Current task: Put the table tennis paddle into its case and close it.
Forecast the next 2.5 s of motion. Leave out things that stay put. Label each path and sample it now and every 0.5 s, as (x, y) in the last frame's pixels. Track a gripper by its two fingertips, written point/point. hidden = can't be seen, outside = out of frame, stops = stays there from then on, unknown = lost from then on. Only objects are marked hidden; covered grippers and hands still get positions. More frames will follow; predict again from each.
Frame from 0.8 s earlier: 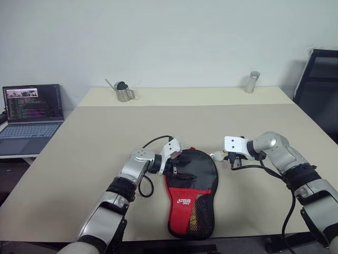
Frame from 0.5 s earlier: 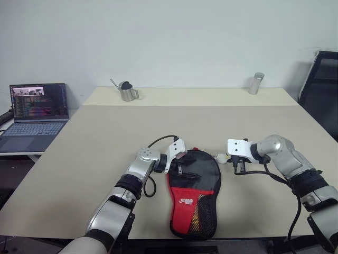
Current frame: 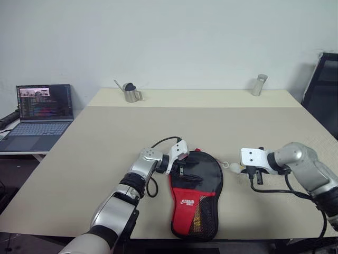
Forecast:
red and black paddle case: (196, 194) (199, 195) (202, 196) (205, 198) (204, 197) (199, 195)
zipper pull with white charm: (234, 168) (245, 186) (250, 215) hidden hidden (226, 250)
left gripper: (203, 180)/(199, 161) (206, 181)/(202, 163) (211, 183)/(207, 165) (219, 184)/(214, 166) (219, 184)/(214, 166) (209, 183)/(205, 165)
right gripper: (236, 171)/(235, 167) (247, 191)/(246, 186) (252, 221)/(251, 215) outside outside (233, 199)/(234, 171)

